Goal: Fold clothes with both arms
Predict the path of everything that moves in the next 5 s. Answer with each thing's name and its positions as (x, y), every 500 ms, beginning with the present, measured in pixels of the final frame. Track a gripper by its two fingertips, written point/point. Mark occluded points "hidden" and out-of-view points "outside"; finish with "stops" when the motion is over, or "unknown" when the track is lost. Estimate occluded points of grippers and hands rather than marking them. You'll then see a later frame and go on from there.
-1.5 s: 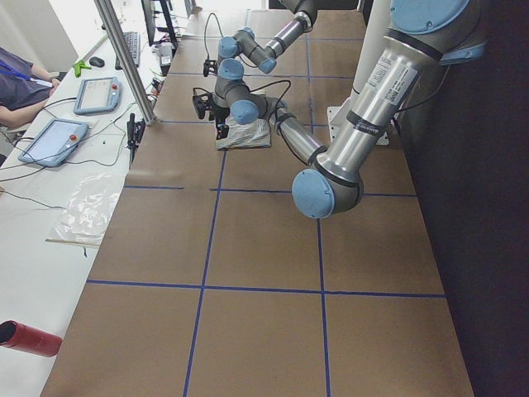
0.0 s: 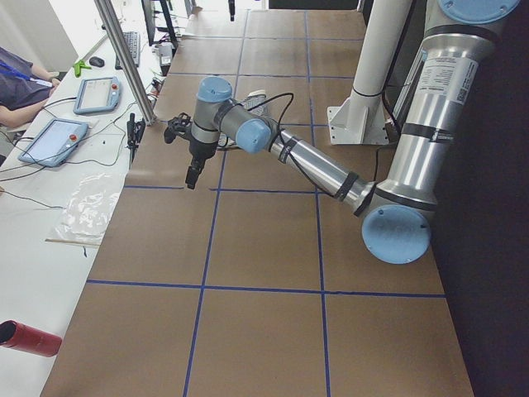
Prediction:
robot's left gripper: (188, 208)/(202, 189) (211, 263)/(228, 240) (215, 287)/(230, 262) (227, 293)/(240, 266) (235, 290)/(246, 263) (239, 293)/(250, 265) (246, 294)/(250, 264) (249, 287)/(249, 257) (246, 285)/(246, 255) (243, 288)/(244, 259) (242, 290)/(243, 261)
robot's right gripper: (243, 15)/(241, 8) (270, 3)/outside (275, 2)/outside (272, 7)/(272, 2) (269, 11)/(269, 6) stops

